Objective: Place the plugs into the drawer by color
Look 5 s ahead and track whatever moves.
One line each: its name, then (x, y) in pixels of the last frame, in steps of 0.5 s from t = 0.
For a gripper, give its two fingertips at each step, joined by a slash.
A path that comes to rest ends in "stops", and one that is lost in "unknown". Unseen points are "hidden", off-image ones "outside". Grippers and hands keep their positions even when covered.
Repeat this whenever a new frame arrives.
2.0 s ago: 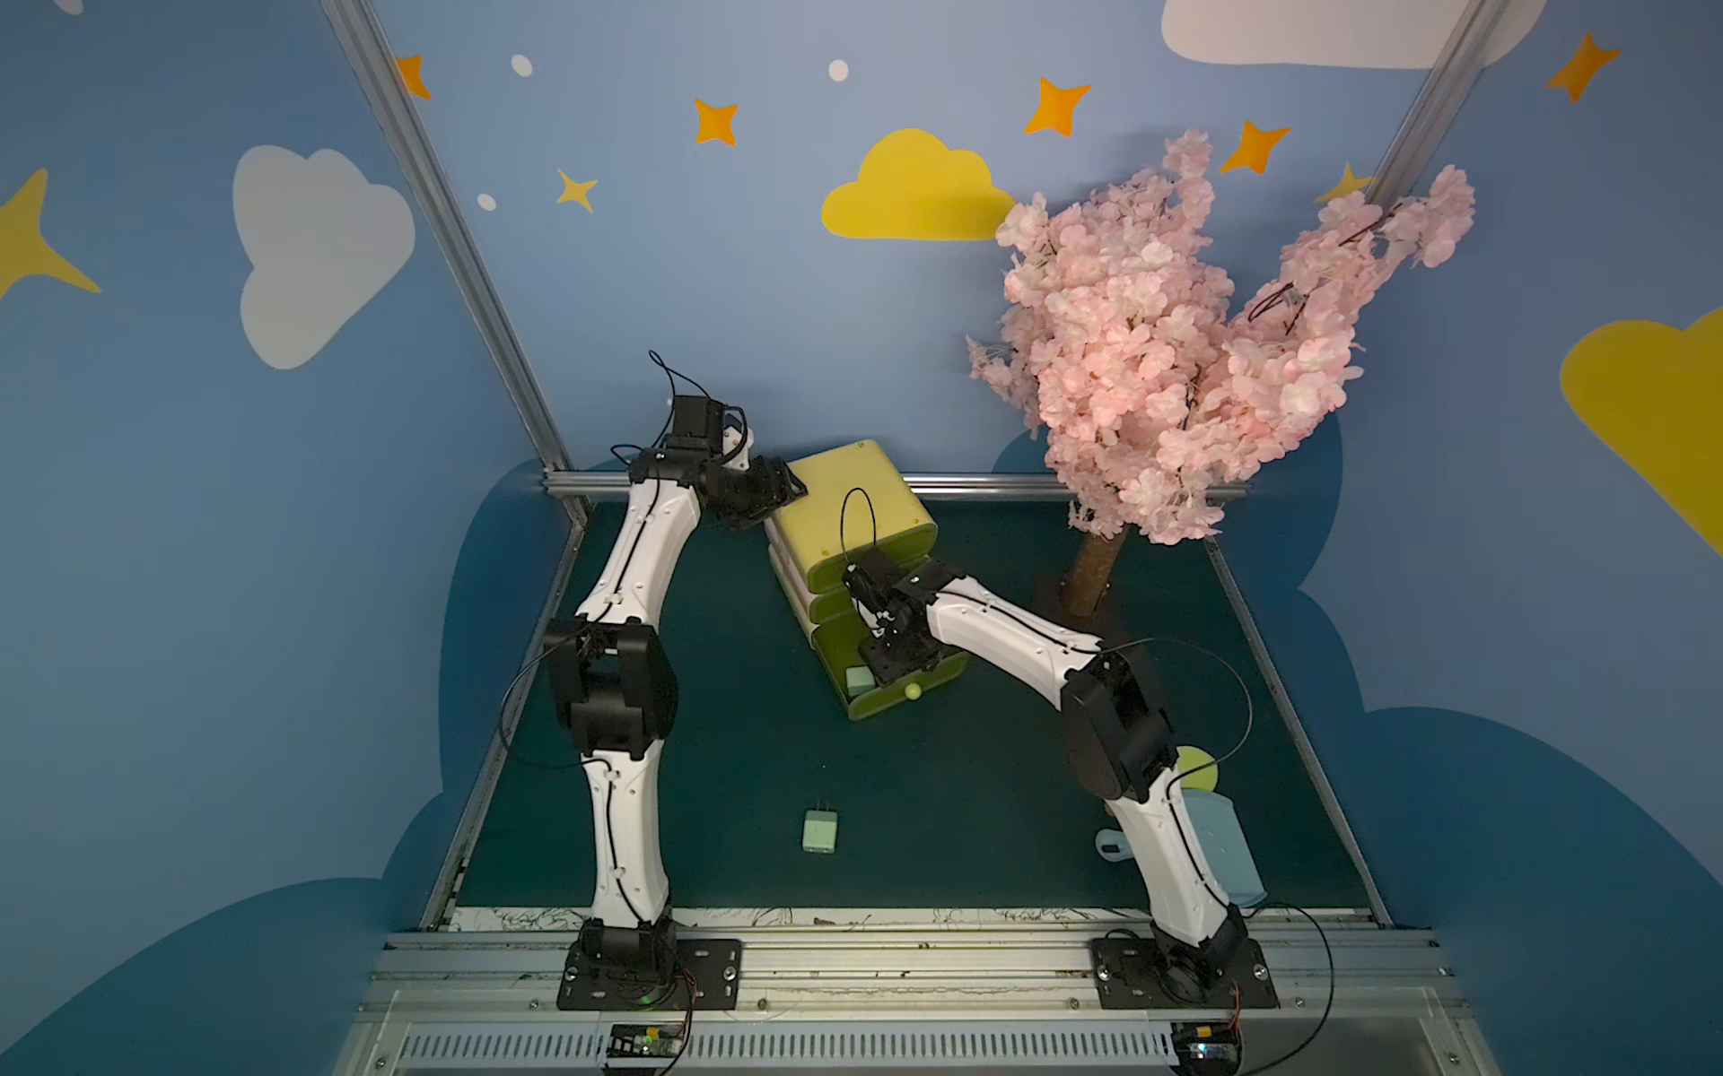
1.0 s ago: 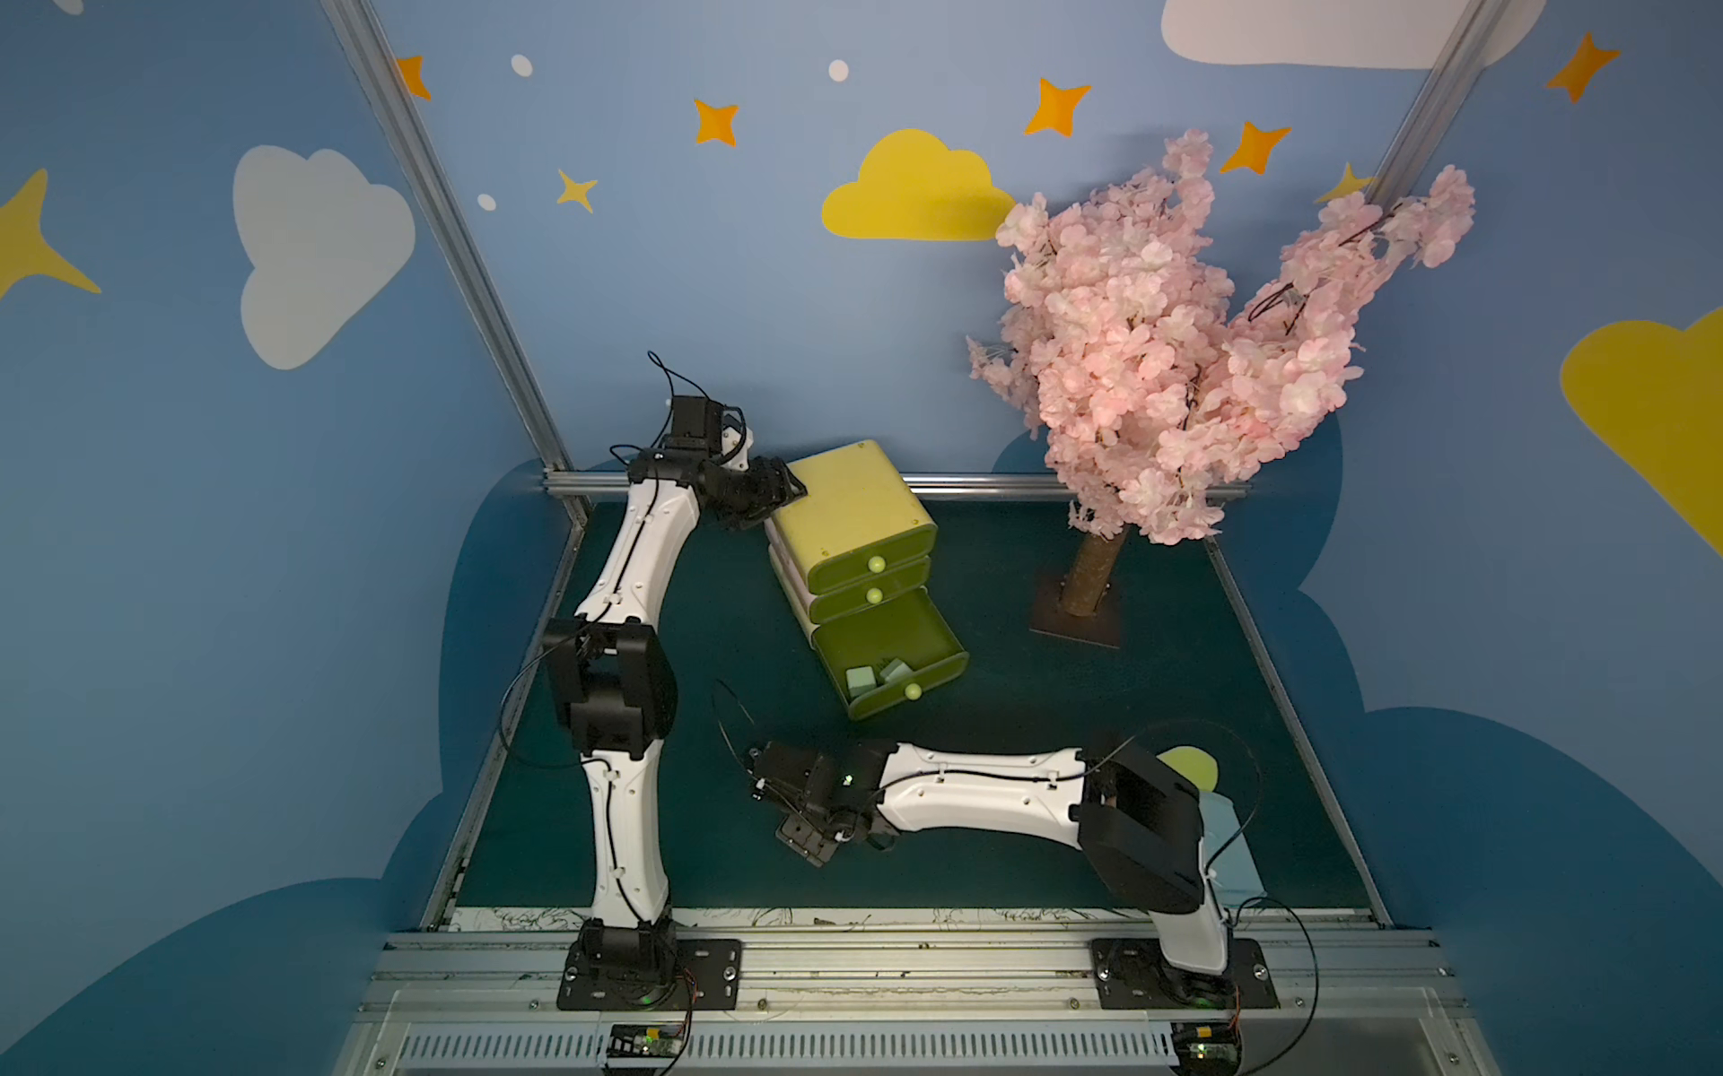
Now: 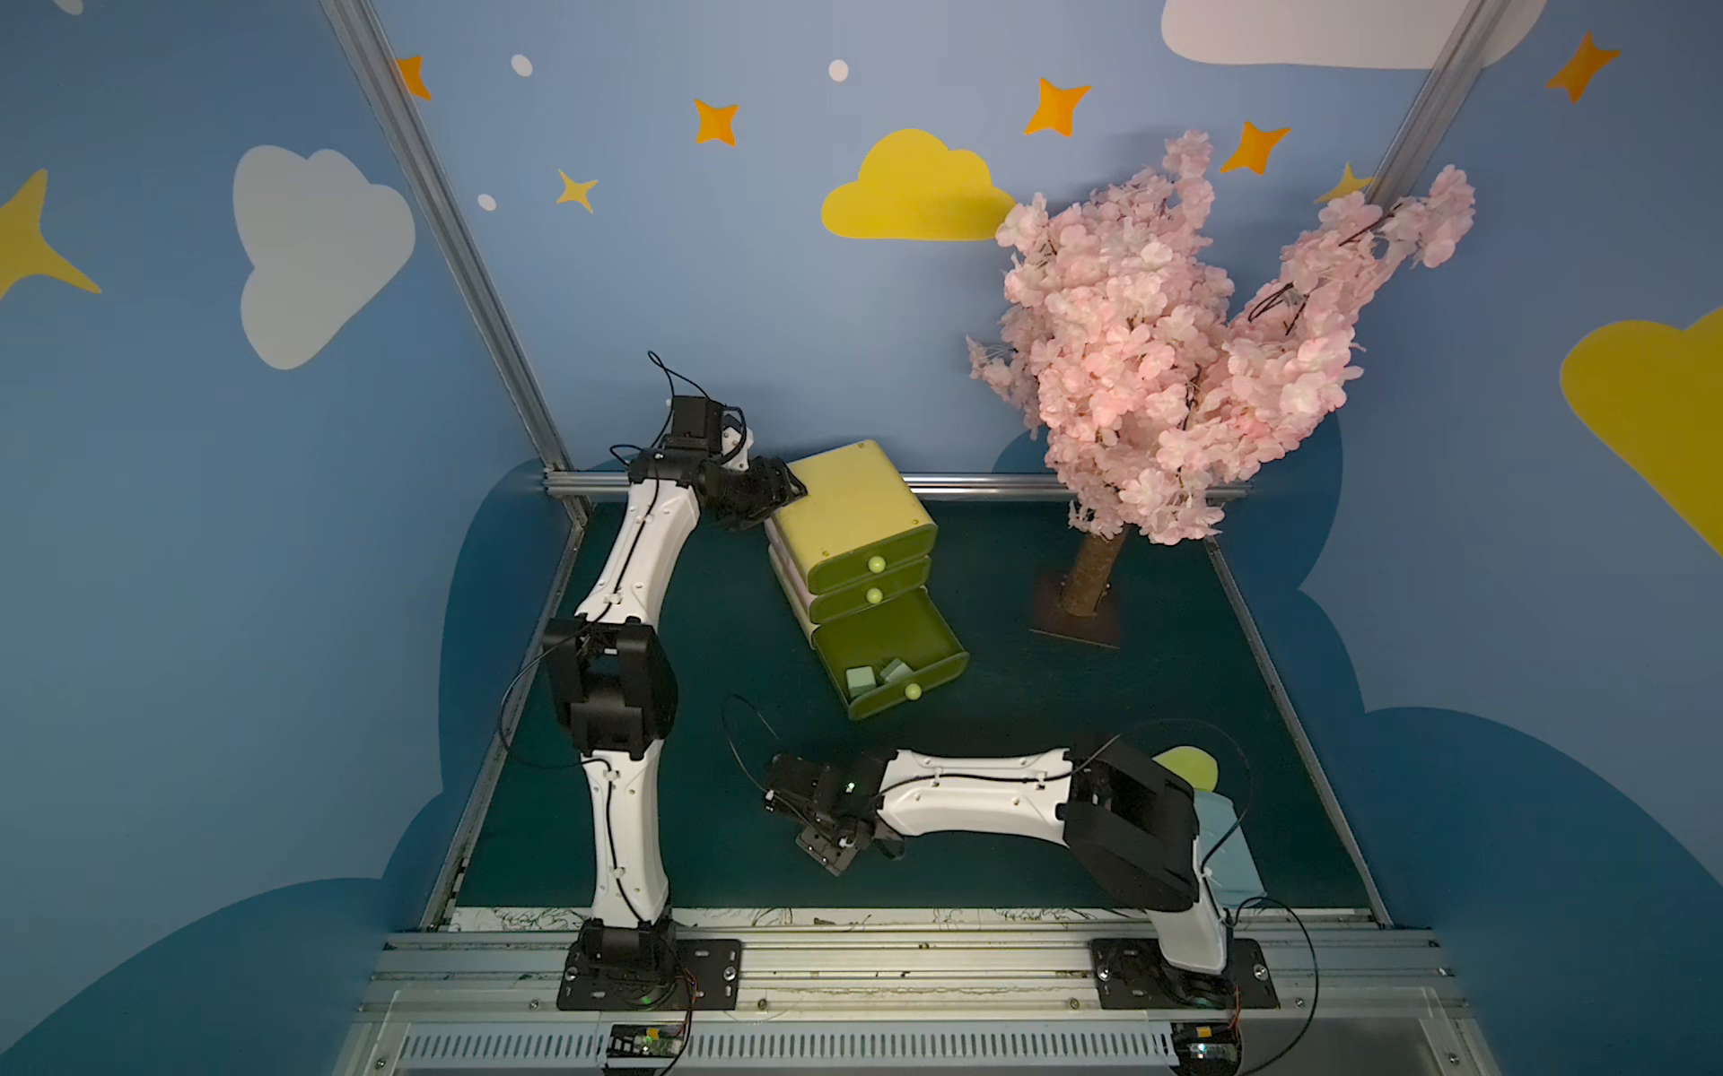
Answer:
green drawer with knob: (888, 654) (888, 654) (888, 654) (888, 654) (888, 654) (888, 654) (888, 654) (888, 654) (886, 647) (878, 629) (866, 606)
mint green plug: (861, 681) (861, 681) (861, 681) (861, 681) (861, 681) (861, 681) (861, 681) (861, 681) (859, 674) (850, 655) (837, 627)
right gripper: (808, 839)/(835, 834) (816, 834)/(843, 826) (878, 721)/(905, 710) (891, 672)/(916, 661) (896, 657)/(920, 647) (898, 651)/(922, 642) (897, 648)/(928, 638) (913, 689)/(936, 678) (914, 735)/(928, 725) (896, 696)/(910, 688) (873, 657)/(886, 649)

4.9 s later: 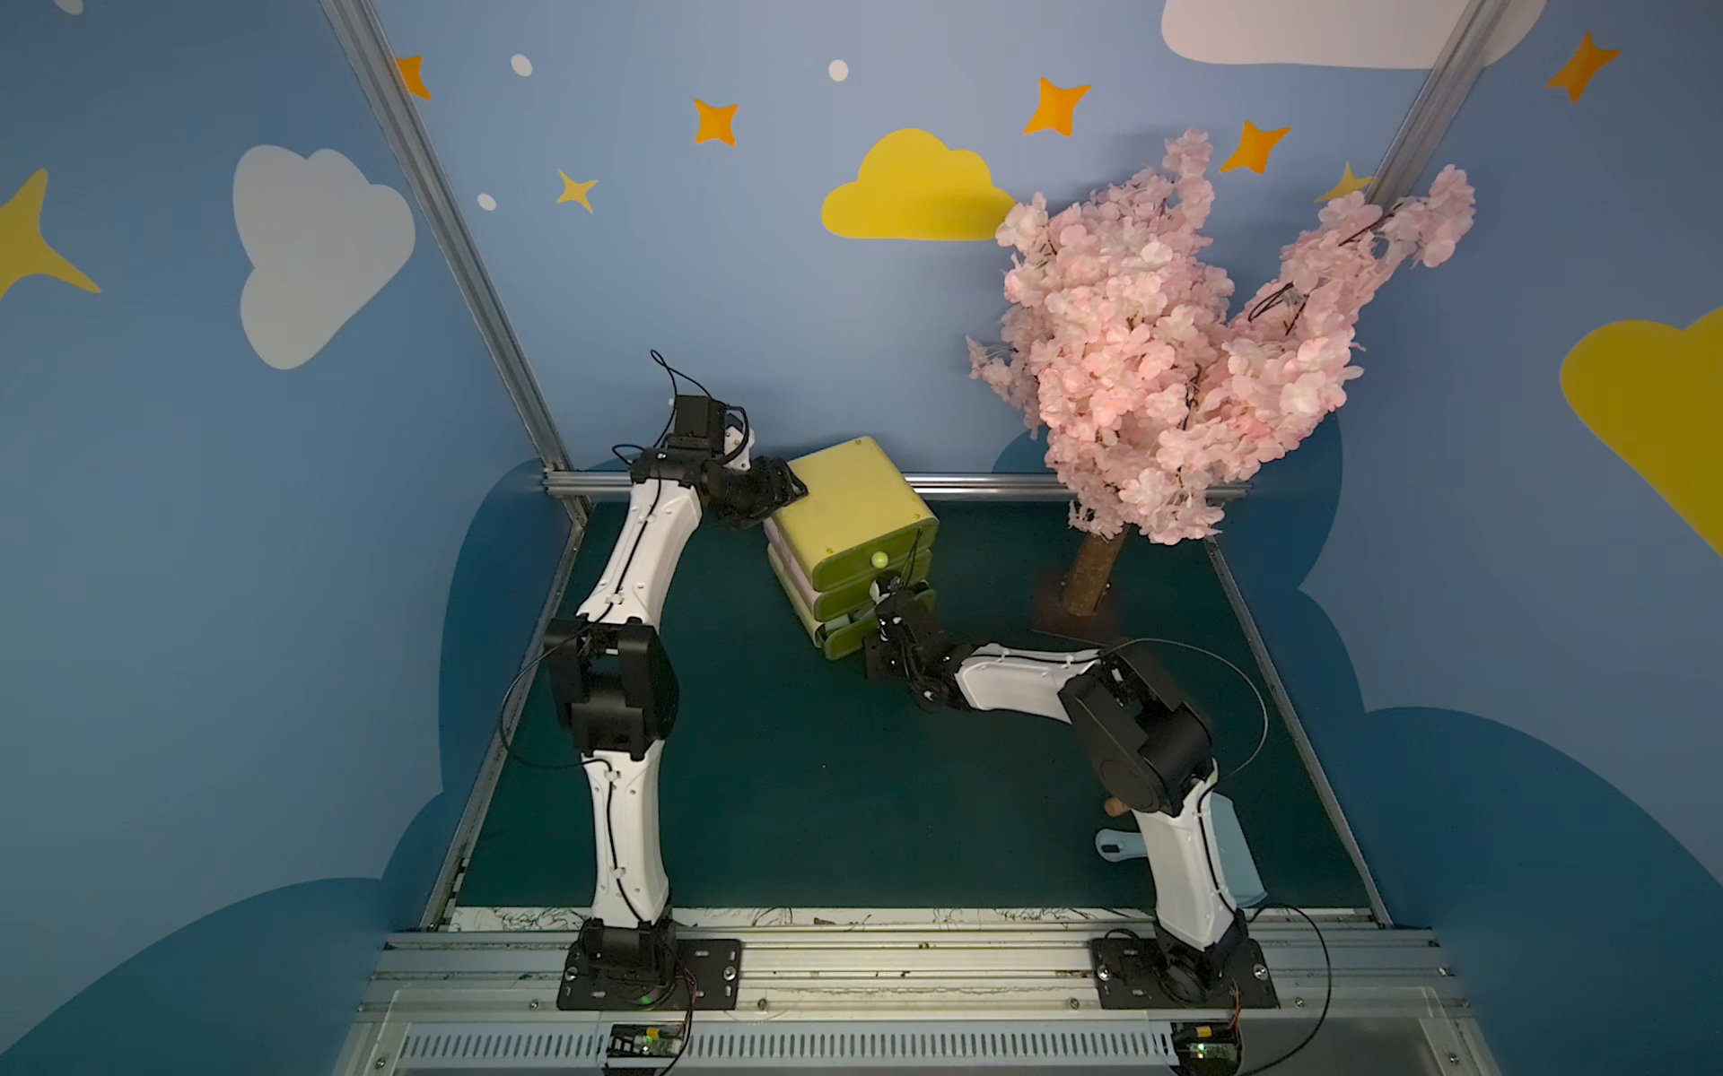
left gripper: (800, 498)/(802, 484) (800, 498)/(802, 484) (784, 494)/(785, 479) (779, 491)/(779, 475) (804, 504)/(804, 490) (812, 503)/(812, 490) (814, 506)/(814, 492) (820, 519)/(818, 506) (768, 602)/(763, 575) (740, 713)/(740, 694) (735, 702)/(735, 683)
right gripper: (875, 659)/(888, 651) (864, 651)/(878, 643) (849, 604)/(854, 591) (848, 526)/(846, 512) (891, 513)/(890, 497) (892, 527)/(892, 514) (883, 565)/(885, 551) (881, 589)/(883, 576) (959, 683)/(951, 666) (1085, 753)/(1085, 732) (1107, 699)/(1107, 678)

